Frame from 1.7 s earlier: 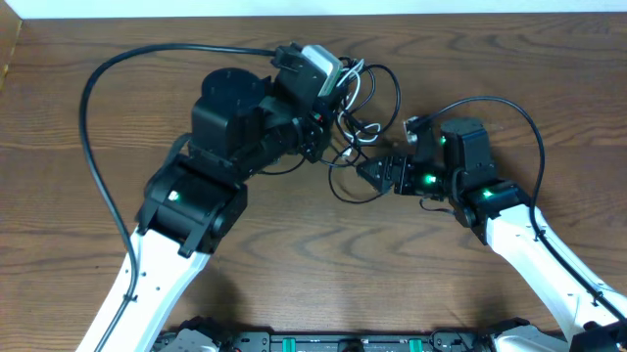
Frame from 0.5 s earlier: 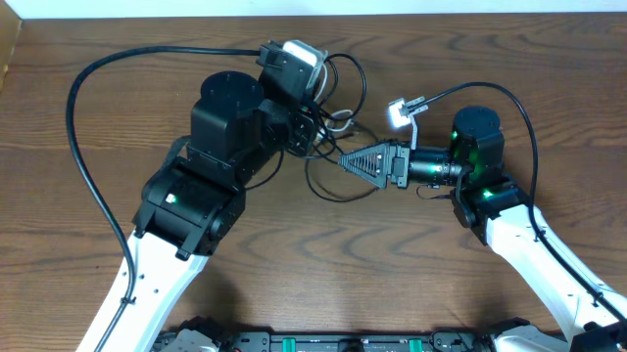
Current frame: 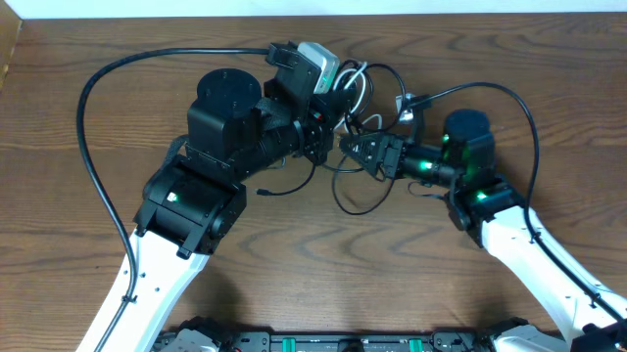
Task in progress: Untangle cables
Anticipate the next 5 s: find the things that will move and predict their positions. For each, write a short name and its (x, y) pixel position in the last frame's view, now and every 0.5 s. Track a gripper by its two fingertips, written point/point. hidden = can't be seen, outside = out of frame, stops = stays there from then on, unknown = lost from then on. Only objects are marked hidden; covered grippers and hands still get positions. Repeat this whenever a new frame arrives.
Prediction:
white cable: (355, 100) (360, 121) (332, 116) (310, 116) (295, 123) (253, 143) (223, 157) (212, 163) (213, 176) (201, 187) (192, 188)
long black cable: (345, 160) (356, 157) (348, 146) (351, 143) (353, 146) (343, 160) (333, 169) (327, 173) (326, 182) (327, 194) (334, 201)
short black cable: (361, 110) (364, 126) (341, 121) (324, 119) (310, 126) (266, 148) (239, 161) (229, 165) (206, 175) (166, 182) (158, 187)
robot's left gripper: (354, 92)/(356, 93) (354, 87)/(356, 88) (265, 62)/(267, 63) (201, 63)/(204, 64) (164, 71)/(167, 71) (86, 89)/(89, 89) (33, 109)/(36, 108) (20, 118)/(23, 117) outside outside outside
robot's right gripper: (341, 144)/(358, 146) (387, 188)/(424, 200) (454, 196)/(494, 214) (462, 191)/(503, 213) (468, 192)/(508, 218) (494, 200)/(533, 231) (493, 200)/(535, 232) (488, 202)/(536, 224) (496, 203)/(537, 234) (521, 221)/(556, 260) (542, 231)/(573, 274)

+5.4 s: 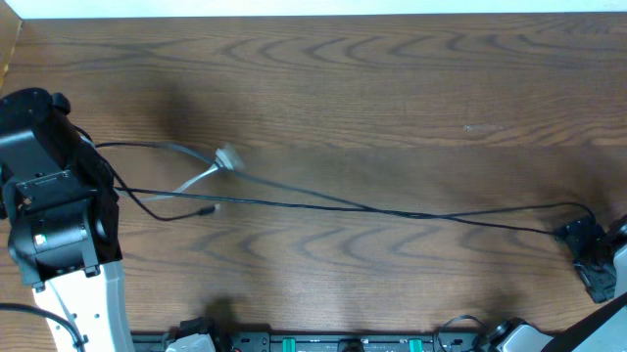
white cable: (167, 182) (118, 153) (170, 119) (187, 117) (215, 122) (255, 137) (296, 153) (324, 166) (350, 181) (372, 200) (380, 200)
long black cable: (335, 200) (328, 198) (321, 192) (319, 196) (325, 201) (344, 210) (364, 219) (355, 214) (343, 207) stops
short black cable: (133, 184) (145, 153) (172, 125) (184, 128) (206, 135) (240, 151) (273, 167) (300, 181) (326, 195) (355, 211) (367, 217)
robot's left gripper: outside (39, 129)/(42, 127) (112, 106)/(114, 105) (133, 101)/(136, 100) (194, 98)/(196, 97) (238, 103)/(240, 103) (300, 129)/(302, 130) (355, 158)/(356, 159) (377, 174)/(379, 175) (376, 173)/(387, 183) (364, 173)/(382, 187)
robot's right gripper: (564, 239)/(590, 285) (560, 232)/(587, 277) (519, 209)/(548, 243) (450, 189)/(482, 200) (378, 192)/(407, 177) (364, 197)/(394, 180) (353, 162)/(380, 144) (342, 165)/(369, 147) (351, 165)/(384, 154) (386, 174)/(428, 175) (395, 173)/(439, 177)

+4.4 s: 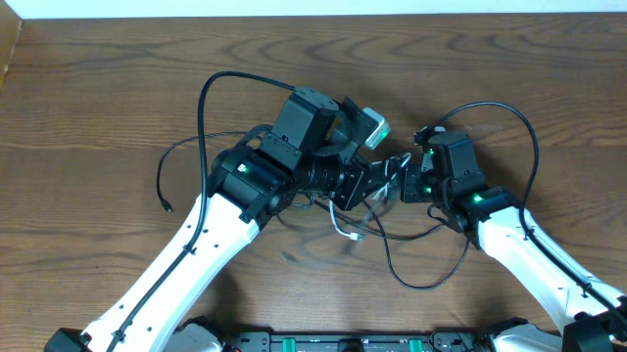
white cable: (370, 200) (379, 200) (387, 199) (391, 204) (390, 217) (390, 217) (390, 217) (386, 216) (381, 216) (377, 215) (389, 175)
long black cable: (343, 207) (343, 207) (343, 206) (343, 206) (343, 207) (343, 207) (343, 207) (343, 207) (343, 207) (343, 207) (345, 192)
short black cable: (353, 209) (365, 216) (377, 223) (391, 232) (409, 244) (409, 244) (409, 244) (407, 244) (404, 243) (402, 242) (410, 214)
robot's left gripper: (376, 173)/(386, 182) (370, 173)/(386, 186) (333, 169)/(358, 185) (322, 161)/(367, 189) stops
robot's right gripper: (380, 173)/(422, 173) (395, 173)/(439, 177) (419, 194)/(467, 199) (444, 205)/(491, 219) (433, 182)/(476, 199) (396, 191)/(436, 189) (385, 235)/(423, 229) (388, 245)/(421, 242) (395, 236)/(407, 235) (390, 222)/(390, 222) (381, 173)/(381, 173)

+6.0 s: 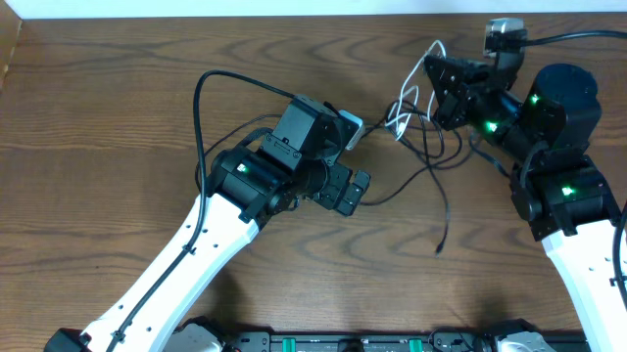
white cable: (412, 96) (413, 103) (412, 108) (409, 109) (401, 102) (401, 101) (442, 103) (468, 100) (470, 96) (470, 89) (471, 83)
long black cable: (348, 161) (342, 164) (338, 166) (338, 166) (331, 163) (325, 161) stops
short black cable: (427, 158) (425, 166) (422, 171) (418, 172) (394, 171) (381, 170) (404, 177) (419, 182) (419, 182) (419, 179) (419, 176)
robot's left gripper: (322, 161)/(367, 189) (336, 136)/(382, 163) (348, 134)/(395, 138) (359, 115)/(405, 112) (333, 100)/(382, 94) (318, 110)/(368, 108) (231, 126)/(279, 118) (242, 130)/(286, 122) (297, 138)/(339, 149) (327, 145)/(369, 155) (351, 159)/(395, 171)
robot's right gripper: (426, 63)/(426, 63) (424, 69)/(424, 69) (420, 68)/(420, 68) (408, 74)/(408, 74) (409, 72)/(409, 72) (416, 69)/(416, 69) (490, 55)/(490, 55) (500, 54)/(500, 54) (500, 54)/(500, 54) (517, 18)/(517, 18) (517, 19)/(517, 19)

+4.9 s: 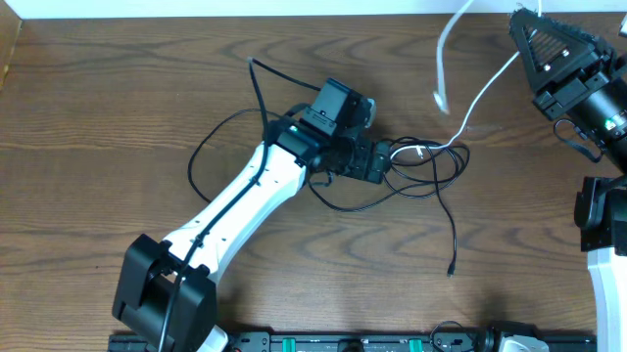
short black cable: (419, 176) (419, 176) (417, 182) (419, 185) (421, 188) (421, 189) (419, 188) (419, 192) (419, 192) (418, 183) (413, 168)
robot's left gripper: (347, 157)/(391, 168) (358, 158)/(401, 170) (348, 150)/(391, 158) (354, 154)/(397, 161) (368, 183)/(409, 195) (374, 169)/(415, 181) (332, 133)/(377, 133) (351, 149)/(393, 157) (375, 165)/(414, 181) (377, 152)/(416, 172) (362, 117)/(405, 130)
robot's right gripper: (517, 19)/(517, 19) (520, 17)/(520, 17) (517, 20)/(517, 20) (515, 22)/(515, 22) (515, 22)/(515, 22) (513, 24)/(513, 24) (504, 33)/(504, 33) (497, 38)/(497, 38) (493, 42)/(493, 42) (490, 46)/(490, 46) (484, 54)/(484, 54)

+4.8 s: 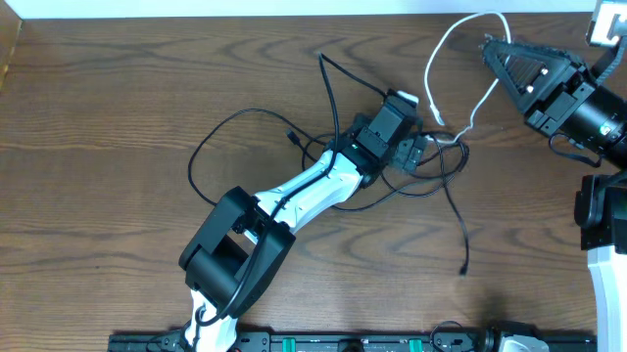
white cable: (463, 83) (468, 81) (488, 84) (503, 88) (474, 83) (452, 97) (437, 110) (441, 119) (442, 121) (444, 115) (440, 107)
long black cable: (325, 164) (323, 163) (324, 166) (327, 172) (327, 172) (327, 172) (327, 174) (333, 187) (336, 191) (337, 189) (329, 189)
short black cable: (417, 170) (406, 165) (408, 172) (420, 186) (423, 186) (423, 187) (425, 196) (438, 222) (445, 227) (445, 217) (422, 218)
robot's left gripper: (375, 124)/(416, 142) (311, 94)/(358, 95) (268, 109)/(306, 104) (347, 126)/(385, 135) (384, 148)/(421, 165) (373, 141)/(413, 156) (380, 148)/(417, 162) (402, 188)/(435, 213) (401, 188)/(433, 214) (404, 177)/(439, 200) (379, 183)/(415, 206)
robot's right gripper: (487, 50)/(487, 50) (484, 53)/(484, 53) (561, 5)/(561, 5) outside (499, 22)/(499, 22) (459, 59)/(459, 59) (438, 72)/(438, 72) (436, 72)/(436, 72) (443, 55)/(443, 55) (438, 53)/(438, 53) (446, 43)/(446, 43)

